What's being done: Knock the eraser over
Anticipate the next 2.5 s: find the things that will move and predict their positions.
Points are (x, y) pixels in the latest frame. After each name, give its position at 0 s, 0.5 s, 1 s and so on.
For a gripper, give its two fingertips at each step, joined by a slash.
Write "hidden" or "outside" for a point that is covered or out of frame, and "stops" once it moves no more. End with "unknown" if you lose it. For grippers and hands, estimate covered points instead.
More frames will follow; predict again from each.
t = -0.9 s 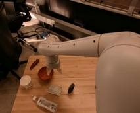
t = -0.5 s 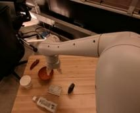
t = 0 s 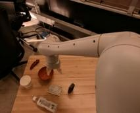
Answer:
dark gray eraser: (71, 88) (71, 88) (71, 88) (71, 88) (71, 88) (74, 94)
robot's right gripper: (49, 74)/(63, 73) (49, 74)/(63, 73) (49, 74)/(63, 73) (49, 74)/(63, 73) (55, 74)/(68, 78) (67, 83)/(79, 89)

